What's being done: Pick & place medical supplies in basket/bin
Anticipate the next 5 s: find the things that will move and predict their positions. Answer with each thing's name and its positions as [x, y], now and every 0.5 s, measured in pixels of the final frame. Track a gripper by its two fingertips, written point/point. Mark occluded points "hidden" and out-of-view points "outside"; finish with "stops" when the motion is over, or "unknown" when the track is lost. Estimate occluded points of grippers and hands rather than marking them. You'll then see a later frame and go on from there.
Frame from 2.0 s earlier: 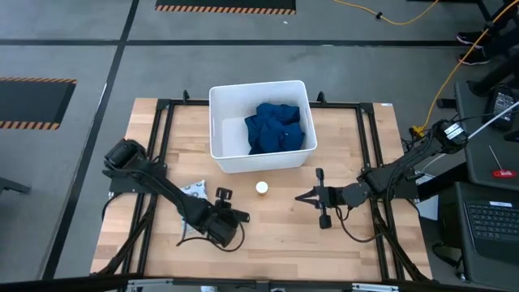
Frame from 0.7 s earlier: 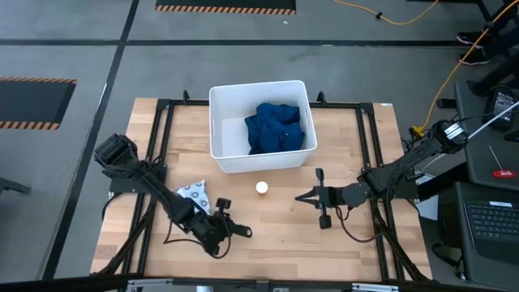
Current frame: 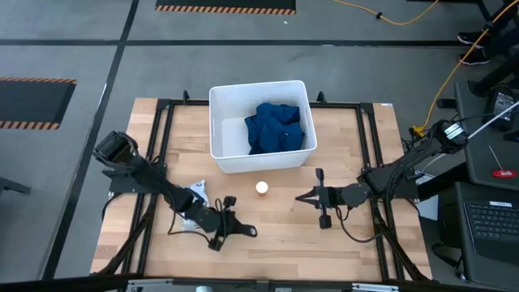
black cylindrical roll: [249, 231] [235, 197] [221, 163] [231, 131] [238, 114] [242, 117] [246, 119] [246, 122] [244, 122] [243, 139] [241, 150]
robot's left gripper: [244, 227]/[242, 232] [238, 195]/[237, 201] [223, 161]/[223, 167] [229, 132]/[231, 138] [228, 116]/[230, 121] [231, 114]/[233, 120] [236, 120]/[237, 126] [236, 122]/[236, 127] [235, 121]/[235, 128] [234, 117]/[235, 128] [232, 112]/[233, 122]
robot's right gripper: [296, 200]/[296, 199] [295, 198]/[295, 198] [292, 186]/[292, 186] [290, 173]/[290, 172] stops

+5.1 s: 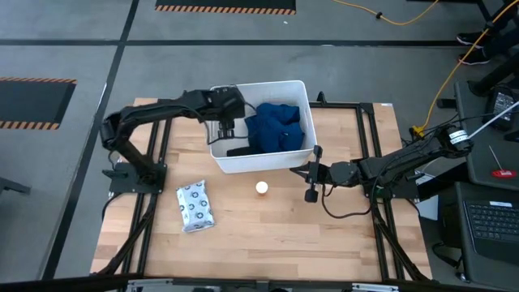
robot's left gripper: [231, 109]/[232, 120] [228, 112]/[229, 121] [219, 125]/[219, 132] [211, 144]/[211, 149] [210, 155]/[210, 159] [208, 156]/[208, 157] [206, 171]/[206, 171] [211, 188]/[211, 188] [214, 191]/[214, 191] stops
robot's right gripper: [290, 170]/[290, 170] [290, 170]/[290, 170] [290, 170]/[290, 170] [290, 170]/[290, 169] [289, 169]/[289, 169] [289, 169]/[289, 169] [289, 175]/[289, 175] [285, 189]/[285, 188] [283, 194]/[283, 194] [281, 201]/[282, 198] [273, 201]/[278, 188]

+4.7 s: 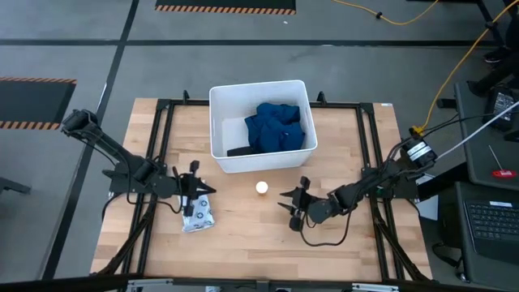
robot's right gripper: [278, 203]/[280, 195] [271, 199]/[277, 185] [262, 200]/[268, 186] [257, 196]/[263, 183] [256, 194]/[262, 181] [255, 196]/[261, 183] [256, 194]/[260, 185] [253, 194]/[257, 184] [254, 196]/[257, 185] [256, 200]/[259, 189] [247, 201]/[250, 188]

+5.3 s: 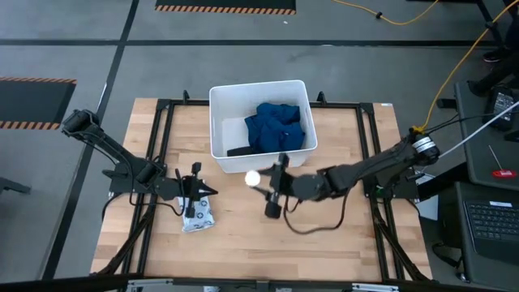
orange pill bottle with white cap: [253, 179] [259, 142] [262, 126] [255, 121] [245, 126] [242, 131] [242, 135] [243, 141] [246, 146] [237, 137] [228, 135]
robot's right gripper: [250, 186]/[254, 174] [257, 147]/[261, 135] [261, 126]/[264, 117] [254, 123]/[257, 114] [242, 128]/[244, 119] [241, 135]/[243, 126] [241, 137]/[243, 130] [241, 143]/[242, 135] [244, 147]/[245, 136] [242, 143]/[243, 132] [241, 129]/[241, 123]

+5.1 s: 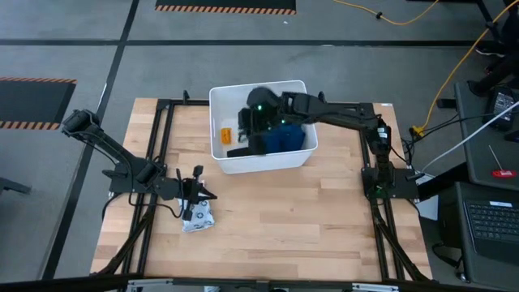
robot's left gripper: [218, 198]/[217, 198] [214, 196]/[214, 197] [207, 203]/[207, 203] [203, 202]/[203, 202] [193, 212]/[193, 212] [185, 222]/[185, 222] [187, 224]/[190, 233] [185, 222]/[187, 233] [184, 224]/[188, 233] [184, 223]/[189, 231] [192, 223]/[194, 226]
robot's right gripper: [240, 134]/[240, 130] [246, 148]/[246, 148] [250, 159]/[250, 159] [266, 188]/[266, 187] [271, 191]/[271, 191] [274, 202]/[274, 201] stops

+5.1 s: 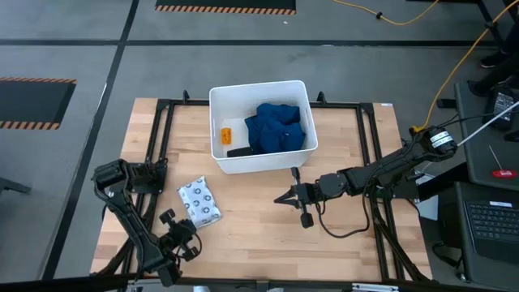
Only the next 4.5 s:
white patterned packet: [200, 203] [201, 202] [206, 213] [220, 209] [234, 204] stops
robot's left gripper: [193, 224]/[193, 225] [197, 223]/[197, 223] [208, 235]/[208, 235] [229, 229]/[229, 229] [247, 221]/[247, 221] [246, 224]/[246, 229] [229, 215]/[228, 225] [208, 207]/[209, 216] [210, 204]/[212, 213] [215, 203]/[216, 212]

